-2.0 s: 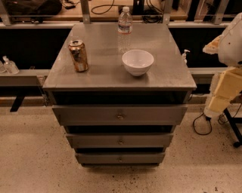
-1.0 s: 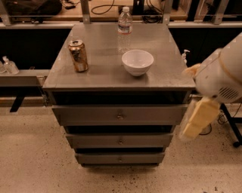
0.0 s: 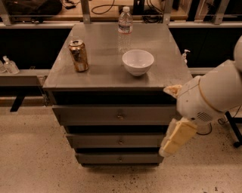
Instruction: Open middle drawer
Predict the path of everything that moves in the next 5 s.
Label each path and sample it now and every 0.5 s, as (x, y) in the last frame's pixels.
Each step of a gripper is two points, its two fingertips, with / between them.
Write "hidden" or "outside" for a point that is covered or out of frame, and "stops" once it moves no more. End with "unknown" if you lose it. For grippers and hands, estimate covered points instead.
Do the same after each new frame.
robot gripper: (164, 90)/(163, 155) (152, 111)/(149, 169) (141, 133)/(136, 183) (140, 142)/(136, 191) (160, 126)/(164, 183) (159, 125)/(164, 181) (158, 123)/(164, 179) (151, 140)/(161, 188) (148, 142)/(157, 186) (144, 137)/(151, 177) (144, 130)/(148, 168)

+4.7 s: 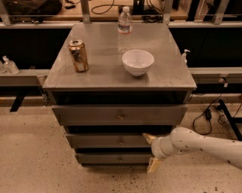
grey drawer with round knob: (120, 139) (120, 139) (120, 139) (120, 140) (119, 144) (119, 145) (119, 145) (119, 145) (119, 145) (120, 146) (120, 148)
robot gripper: (143, 134)/(149, 173) (144, 129)/(148, 166) (144, 129)/(146, 159) (144, 134)/(143, 154) (143, 142)/(142, 151) (143, 143)/(142, 152) (142, 143)/(142, 152) (141, 142)/(141, 156) (140, 140)/(142, 166) (140, 142)/(142, 170) (141, 149)/(142, 166)

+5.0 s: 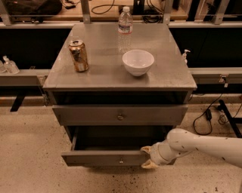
grey drawer with round knob: (120, 148) (120, 153) (120, 155) (120, 155) (120, 155) (120, 155) (120, 155) (120, 155) (120, 157) (120, 159) (120, 160)
robot gripper: (141, 149)/(142, 166) (144, 161)/(145, 168) (144, 164)/(144, 167) (142, 159)/(142, 162) (139, 153)/(140, 156) (135, 150)/(136, 153) (132, 155)/(133, 158) (133, 161)/(134, 164) (132, 165)/(134, 168) (132, 169)/(133, 172) (134, 169)/(135, 172)

